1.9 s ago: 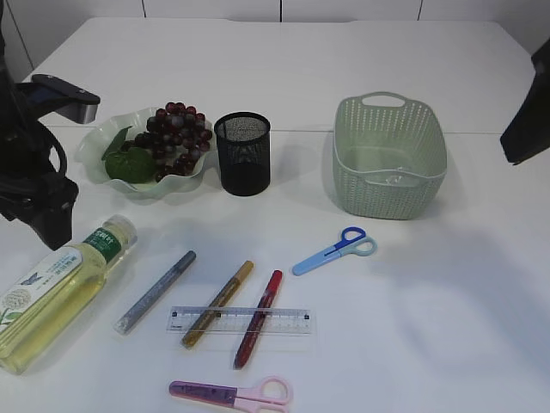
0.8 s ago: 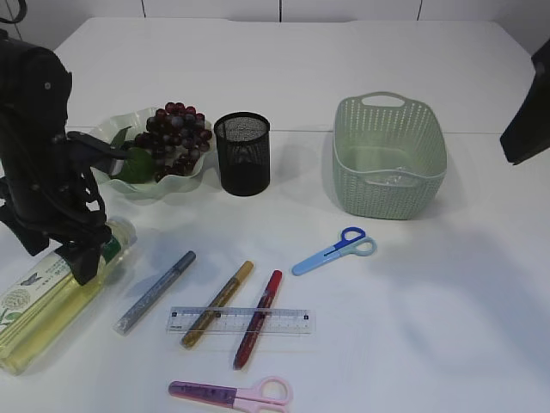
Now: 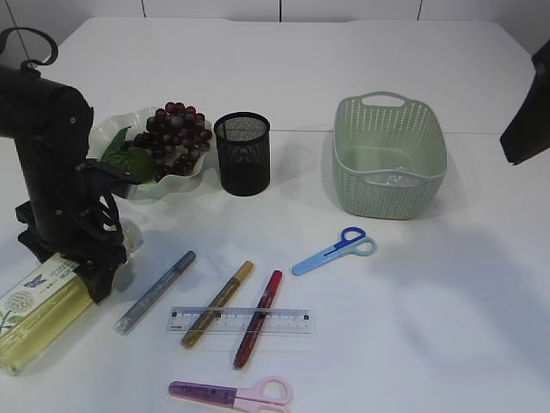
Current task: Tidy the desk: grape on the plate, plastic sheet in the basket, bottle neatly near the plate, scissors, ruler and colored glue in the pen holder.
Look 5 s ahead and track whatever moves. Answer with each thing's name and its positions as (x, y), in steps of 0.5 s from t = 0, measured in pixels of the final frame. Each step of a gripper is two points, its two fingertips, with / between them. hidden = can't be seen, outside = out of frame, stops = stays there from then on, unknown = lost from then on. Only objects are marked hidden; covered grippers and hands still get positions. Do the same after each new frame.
bottle of yellow tea: (61, 296) (62, 296) (62, 295) (44, 276) (12, 230) (1, 197) (9, 142) (46, 138) (90, 153) (100, 174) (101, 178)
robot's left gripper: (61, 273)/(98, 293) (65, 278)/(97, 294) (66, 278)/(95, 293) (54, 257)/(87, 264) outside/(37, 222) outside outside (32, 126)/(70, 125) (79, 131)/(113, 132) (89, 152)/(122, 153) (92, 158)/(124, 159)
robot's right gripper: (513, 150)/outside (513, 151)/outside (513, 151)/outside (513, 151)/outside (514, 151)/outside (515, 151)/outside (524, 152)/outside (526, 153)/outside (534, 153)/outside stops

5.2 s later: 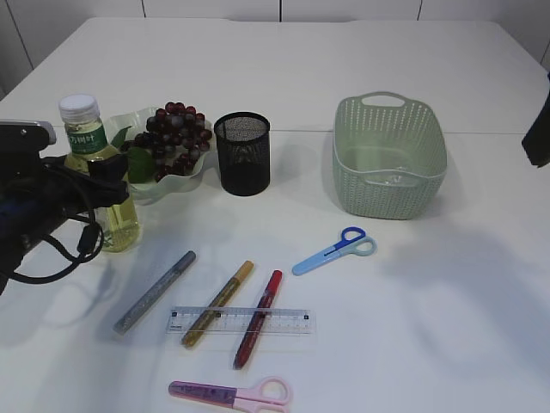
robot's left gripper: (92, 158)/(124, 159) (87, 155)/(126, 157) (84, 142)/(124, 143) (76, 110)/(115, 112) (49, 57)/(90, 57) (24, 56)/(65, 56) outside outside outside outside outside
robot's right gripper: (536, 153)/outside (536, 153)/outside (536, 153)/outside (536, 153)/outside (536, 153)/outside (536, 153)/outside (534, 148)/outside (527, 146)/outside (522, 144)/outside (517, 166)/outside (495, 178)/outside

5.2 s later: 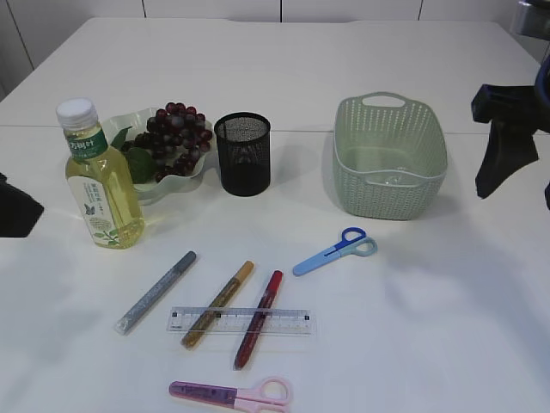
robot's left gripper: outside/(28, 212) (64, 190)/(93, 215) (74, 202)/(101, 227) (63, 216)/(88, 244) (74, 246)/(85, 285) (170, 310)/(165, 362) (212, 361)/(205, 411) (232, 351)/(226, 398) (234, 351)/(229, 398) (235, 359)/(230, 404) (230, 363)/(226, 403)
robot's right gripper: (486, 189)/(548, 200) outside outside outside stops

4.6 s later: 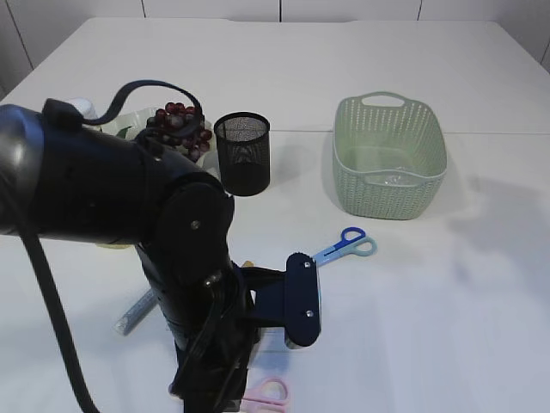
robot's left gripper: (234, 362)/(230, 403) (228, 358)/(224, 397) (227, 359)/(225, 397) (224, 369)/(221, 407) (226, 372)/(224, 410) (235, 371)/(235, 409) (234, 376)/outside (237, 372)/(237, 410) (241, 380)/outside (246, 379)/outside (250, 384)/outside

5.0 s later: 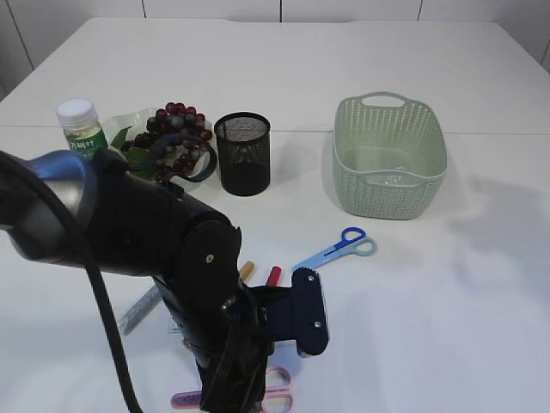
pink scissors with purple sheath: (236, 395) (237, 395) (237, 395) (237, 395) (237, 395) (237, 395) (237, 394) (237, 392) (238, 410) stops
robot's left gripper: (249, 385)/outside (248, 389)/outside (247, 390)/outside (241, 386)/outside (231, 386)/outside (230, 388)/outside (231, 392)/outside (232, 397)/(233, 411) outside outside outside

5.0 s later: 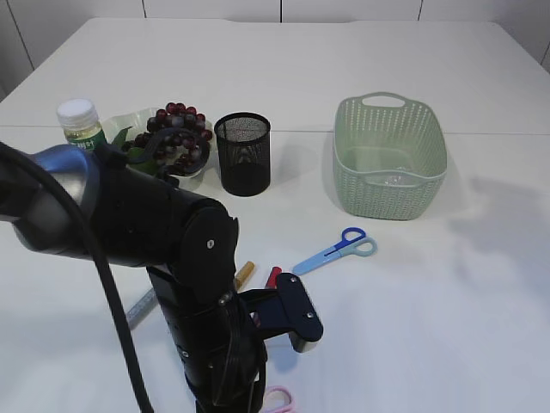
pink scissors with purple sheath: (239, 411) (261, 403) (272, 385) (271, 385) (271, 385) (270, 384) (270, 383) (268, 392) (266, 400) (272, 397) (275, 397)
robot's left gripper: outside (249, 399)/outside (260, 376)/(267, 398) (252, 378)/(257, 402) (242, 381)/(246, 406) (242, 383)/(245, 404) (245, 389)/(246, 402) (244, 396)/(246, 409) (243, 401)/outside (251, 396)/(254, 408) (256, 391)/(259, 403)

